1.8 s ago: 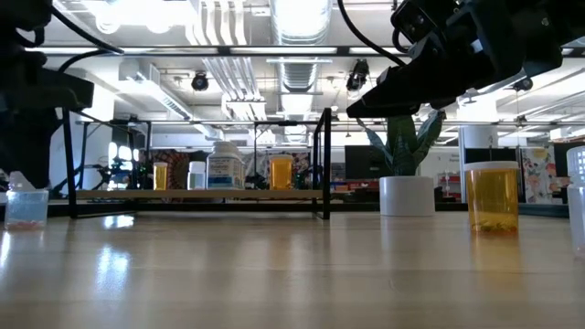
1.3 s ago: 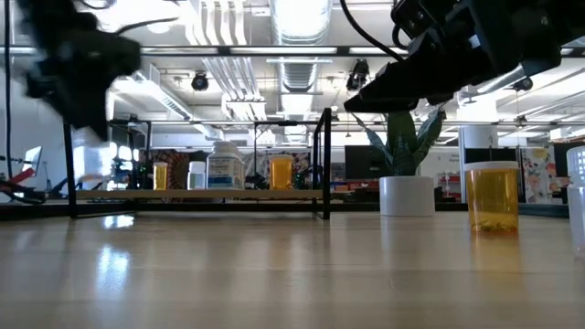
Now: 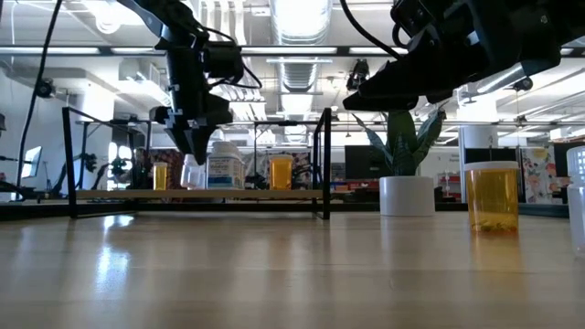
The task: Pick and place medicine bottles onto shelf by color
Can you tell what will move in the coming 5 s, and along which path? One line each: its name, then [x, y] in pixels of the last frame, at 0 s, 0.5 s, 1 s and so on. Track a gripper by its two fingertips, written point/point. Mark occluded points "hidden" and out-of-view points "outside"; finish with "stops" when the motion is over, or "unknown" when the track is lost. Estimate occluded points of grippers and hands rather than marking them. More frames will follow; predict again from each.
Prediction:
robot's left gripper: [190, 162]/[198, 163] [189, 162]/[199, 164] [184, 156]/[195, 159] [159, 114]/[166, 111] outside outside outside outside [119, 137]/[124, 134] [173, 162]/[179, 163] [175, 162]/[183, 166]

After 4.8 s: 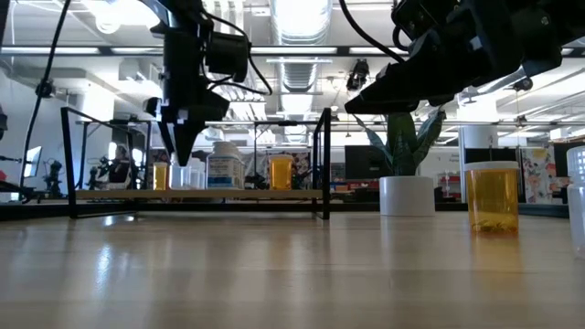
clear bottle with white cap: [580, 201] [580, 201] [580, 201] [580, 201] [580, 201] [580, 201] [581, 201] [582, 201] [496, 186] [277, 148] [180, 141]
robot's left gripper: [174, 162]/[180, 165] [173, 163]/[183, 167] [172, 148]/[183, 152] [186, 82]/[191, 72] outside [542, 86]/outside [583, 166]/outside outside outside [263, 103]/[274, 97] [173, 128]/[183, 123]
robot's right gripper: [360, 98]/[347, 108] [361, 99]/[347, 109] [361, 100]/[348, 109] [381, 121]/[373, 122] [516, 72]/[481, 91] [489, 66]/[477, 79] [488, 75]/[475, 86] stops

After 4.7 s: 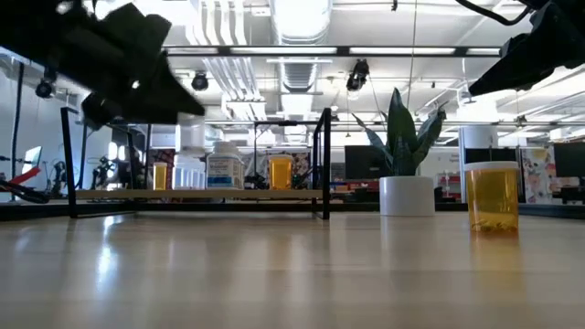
clear bottle with white cap: [190, 133] [174, 146] [176, 158] [178, 169] [186, 170] [186, 189] [166, 215] [132, 216] [99, 218] [88, 219] [141, 167]
robot's left gripper: [195, 120]/[204, 112] [172, 137]/[182, 133] [175, 159]/[186, 159] [173, 162]/[187, 162] [177, 167]/[196, 168] [198, 109]/[201, 90] [183, 120]/[152, 114] [143, 182]/[99, 193] [130, 209]/[76, 222] [137, 220]/[93, 233] [170, 179]/[156, 187]
robot's right gripper: [487, 79]/[474, 89] [487, 78]/[474, 88] [487, 78]/[474, 88] [487, 78]/[474, 88] [487, 79]/[474, 89] [512, 83]/[489, 96] [513, 83]/[490, 97] [507, 81]/[486, 95] stops

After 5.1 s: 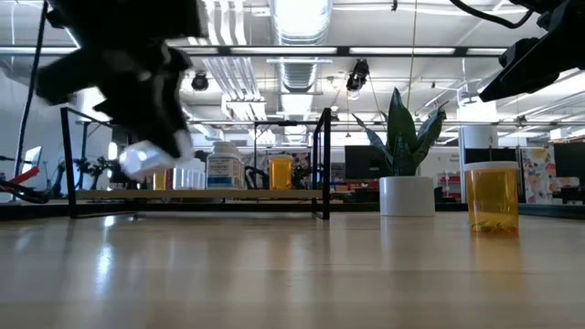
clear bottle with white cap: [154, 154] [162, 134] [174, 152] [186, 170] stops
robot's left gripper: [187, 148]/[180, 155] [165, 119]/[174, 118] [161, 151]/[171, 150] [181, 161]/[191, 161] [185, 164]/[202, 165] [186, 152]/[203, 156] [182, 148]/[199, 152] [180, 149]/[197, 153] [177, 142]/[193, 148] [198, 101]/[209, 100] [198, 125]/[198, 125]

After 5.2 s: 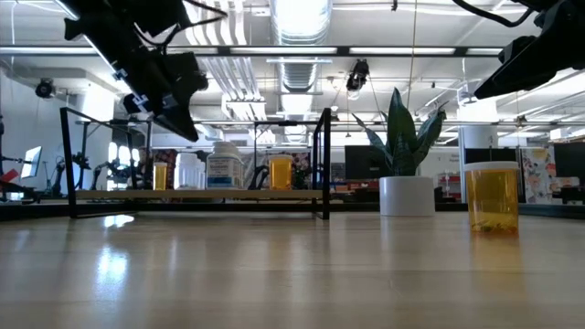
orange pill bottle with white cap: [492, 196] [492, 196] [492, 196] [492, 196] [492, 196] [489, 197] [476, 197] [463, 198] [458, 197] [458, 197] [432, 197]
robot's left gripper: [196, 137]/[196, 137] [186, 151]/[186, 151] [180, 152]/[180, 152] [182, 140]/[182, 140] [212, 92]/[212, 92] [265, 88]/[265, 88] [268, 141]/[268, 141] [284, 114]/[285, 114] [278, 115]/[278, 115] [274, 120]/[274, 120] [274, 121]/[274, 121]
robot's right gripper: [498, 81]/[481, 93] [498, 81]/[481, 92] [499, 81]/[481, 93] [498, 81]/[481, 93] [503, 84]/[484, 94] [527, 113]/[504, 122] [542, 189]/[509, 182] [448, 192]/[428, 184] [355, 167]/[350, 160] [518, 123]/[488, 132] [472, 186]/[458, 189]

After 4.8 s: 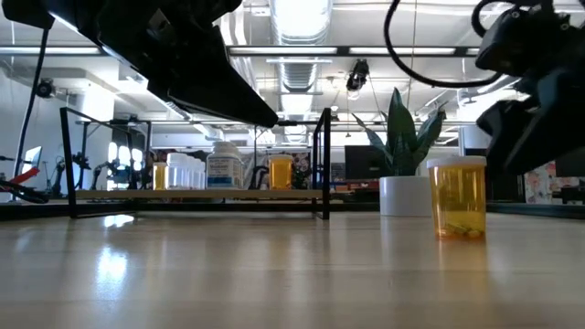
orange pill bottle with white cap: [458, 197] [392, 197] [339, 197] [339, 197] [339, 197] [339, 197] [336, 192] [295, 143] [283, 163] [280, 169] [280, 170]
robot's left gripper: [274, 121]/[274, 121] [273, 121]/[273, 121] [279, 126]/[279, 123] [336, 152]/[359, 147] [336, 156]/[357, 153] [341, 181]/[361, 181] [342, 171]/[356, 169] [295, 128]/[311, 126] [278, 149]/[294, 149] [276, 156]/[294, 157] [275, 156]/[297, 158]
robot's right gripper: [509, 171]/[484, 177] [413, 193]/[411, 192] [334, 185]/[334, 185] [473, 98]/[473, 98] [495, 91]/[495, 91] [496, 101]/[496, 101] stops

